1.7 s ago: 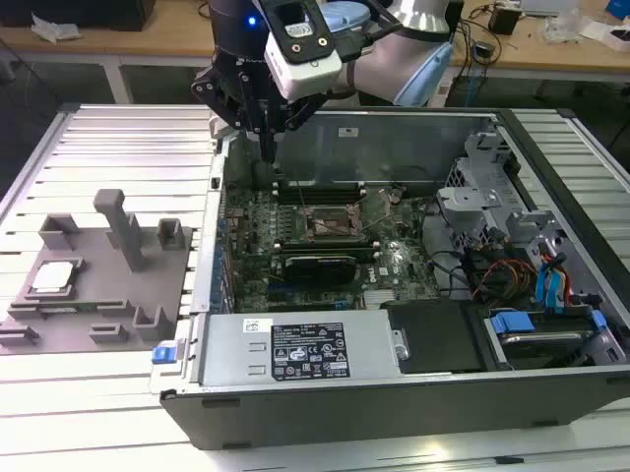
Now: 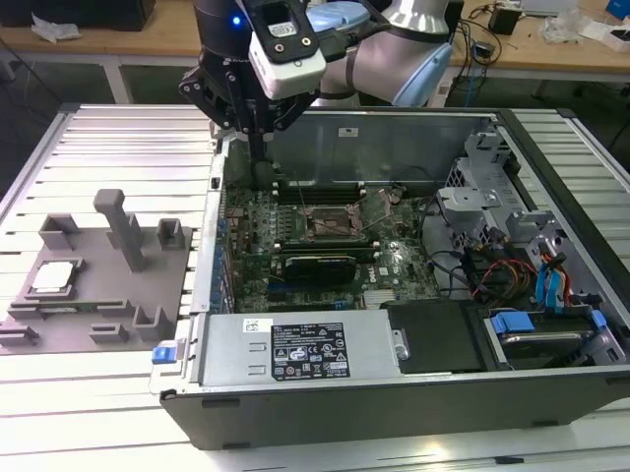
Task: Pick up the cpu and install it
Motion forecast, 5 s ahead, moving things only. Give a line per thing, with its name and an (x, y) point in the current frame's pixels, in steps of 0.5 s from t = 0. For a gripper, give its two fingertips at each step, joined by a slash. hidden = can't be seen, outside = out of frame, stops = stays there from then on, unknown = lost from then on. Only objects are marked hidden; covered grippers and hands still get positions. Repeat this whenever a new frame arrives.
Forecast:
gripper: (260, 159)/(259, 159) (252, 159)/(252, 159) (245, 159)/(245, 159) (236, 159)/(236, 159) (228, 159)/(228, 159) (220, 159)/(219, 159) (209, 159)/(208, 159) (198, 159)/(197, 159) (187, 159)/(187, 159) (177, 159)/(176, 159) (166, 159)/(165, 159)

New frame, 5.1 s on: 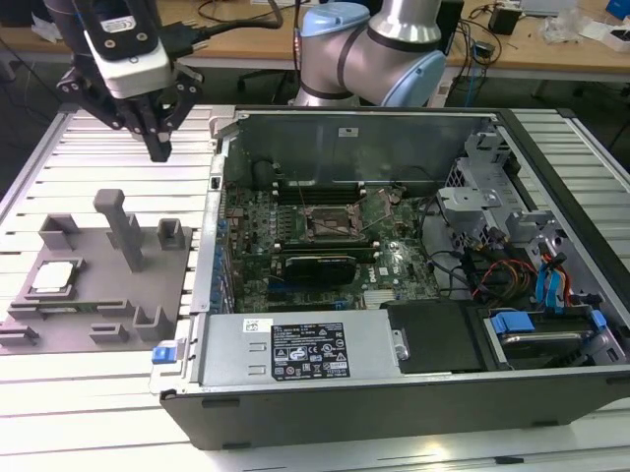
gripper: (163, 159)/(163, 159) (148, 160)/(147, 160) (135, 162)/(134, 162) (121, 165)/(121, 165) (113, 167)/(113, 167) (108, 168)/(107, 168) (101, 170)/(100, 170) (92, 174)/(92, 174) (78, 180)/(77, 180) (69, 185)/(68, 185) (64, 191)/(63, 191)

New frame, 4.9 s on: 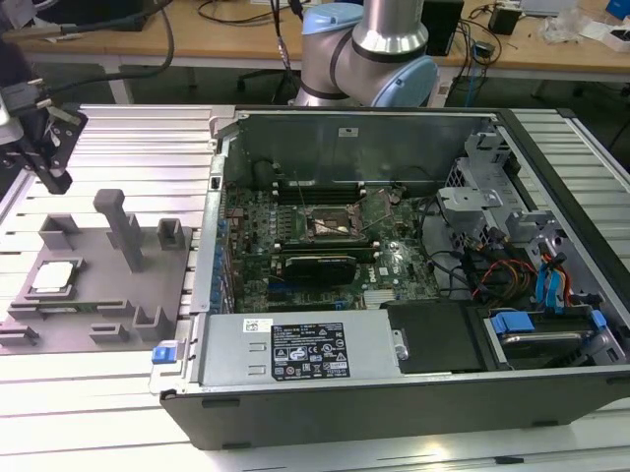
gripper: (65, 189)/(65, 189) (62, 196)/(61, 196) (60, 203)/(60, 202) (55, 208)/(55, 208) (49, 212)/(49, 212) (48, 212)/(48, 212) (48, 212)/(47, 212) (48, 212)/(47, 212) (46, 214)/(45, 214) (42, 217)/(42, 217) (41, 221)/(40, 221)

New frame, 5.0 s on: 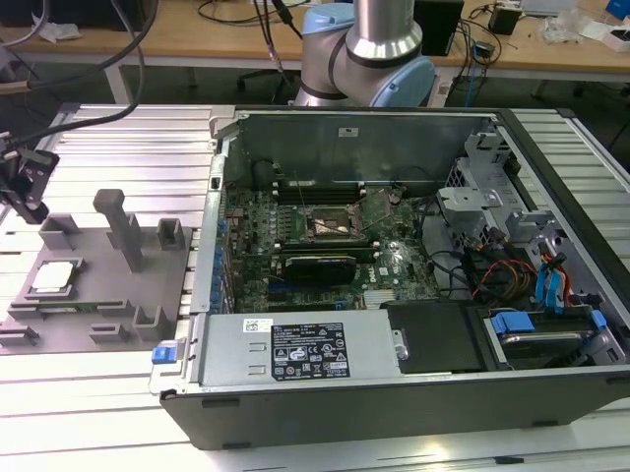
gripper: (41, 221)/(40, 221) (39, 224)/(39, 224) (38, 227)/(37, 227) (37, 232)/(37, 232) (39, 239)/(38, 239) (40, 245)/(40, 245) (39, 251)/(39, 251) (43, 257)/(42, 257) (46, 260)/(45, 260) (49, 264)/(49, 264) (50, 269)/(49, 269)

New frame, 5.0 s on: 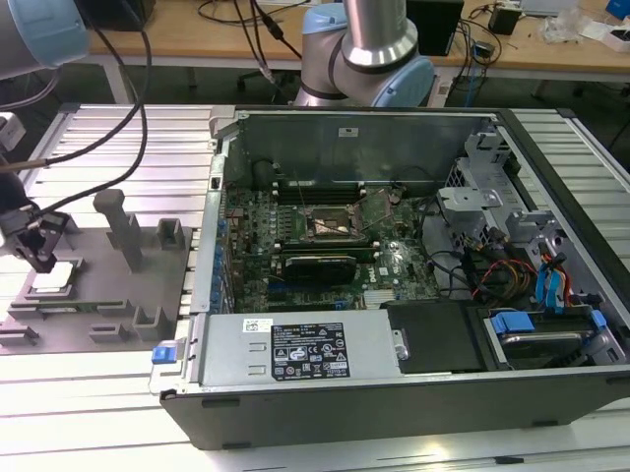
gripper: (50, 269)/(49, 269) (50, 271)/(49, 271) (50, 273)/(50, 273) (57, 273)/(43, 273) (66, 272)/(33, 273) (70, 271)/(27, 272) (72, 274)/(29, 275) (75, 275)/(33, 278) stops

